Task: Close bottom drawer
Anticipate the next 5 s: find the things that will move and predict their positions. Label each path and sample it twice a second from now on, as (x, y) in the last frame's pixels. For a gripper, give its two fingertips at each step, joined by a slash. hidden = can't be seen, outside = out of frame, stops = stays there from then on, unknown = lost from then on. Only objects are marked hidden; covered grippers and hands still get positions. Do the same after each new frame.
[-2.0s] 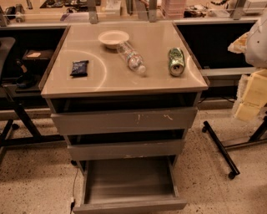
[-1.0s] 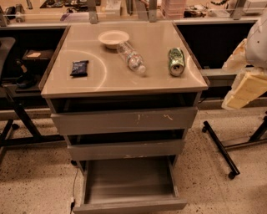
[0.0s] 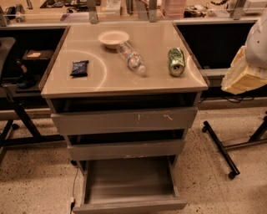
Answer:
robot gripper with yellow fingers: (222, 85)/(223, 89) (219, 96)/(220, 100) (208, 130)/(209, 134) (195, 162)/(197, 166) (194, 173)/(195, 178) (189, 186)/(190, 190) (181, 206)/(182, 210) (179, 211)/(180, 212) (175, 212)/(176, 212) (171, 211)/(172, 212) (168, 212)/(169, 212)

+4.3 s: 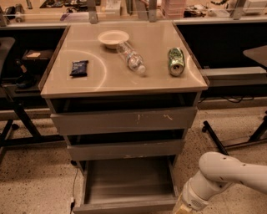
grey drawer: (129, 182) (129, 182) (129, 182) (129, 182) (129, 182) (129, 182) (129, 182) (129, 182) (129, 182) (129, 182) (129, 174)
robot gripper with yellow fingers: (173, 211)/(174, 212) (169, 212)/(170, 212) (165, 212)/(166, 212) (161, 212)/(163, 212) (157, 212)/(158, 212) (154, 212)/(155, 212) (152, 211)/(153, 212) (153, 209)/(153, 212) (153, 209)/(154, 212) (153, 209)/(154, 212) (155, 200)/(156, 212)

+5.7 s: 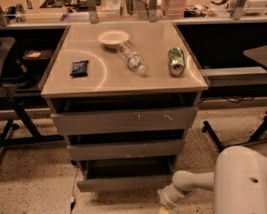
grey drawer: (128, 162) (128, 159) (128, 157) (128, 157) (128, 157) (128, 157) (128, 157) (128, 156) (127, 154) (127, 153) (127, 151)
robot gripper with yellow fingers: (158, 191)/(158, 212) (156, 196)/(156, 212) (154, 204)/(154, 212) (153, 207)/(154, 210) (153, 200)/(154, 204) (151, 192)/(152, 195) (148, 183)/(149, 186) (147, 179)/(148, 182) (146, 177)/(147, 180) (146, 175)/(146, 182) (148, 171)/(146, 189)

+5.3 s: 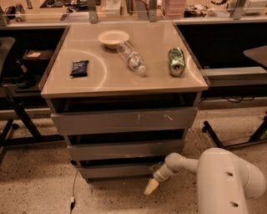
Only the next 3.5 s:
robot gripper with yellow fingers: (150, 168)/(146, 194) (153, 167)/(148, 195) (177, 164)/(170, 190) (193, 150)/(180, 167) (201, 144)/(185, 155) (204, 141)/(186, 151) (202, 138)/(183, 148) (200, 136)/(181, 145)

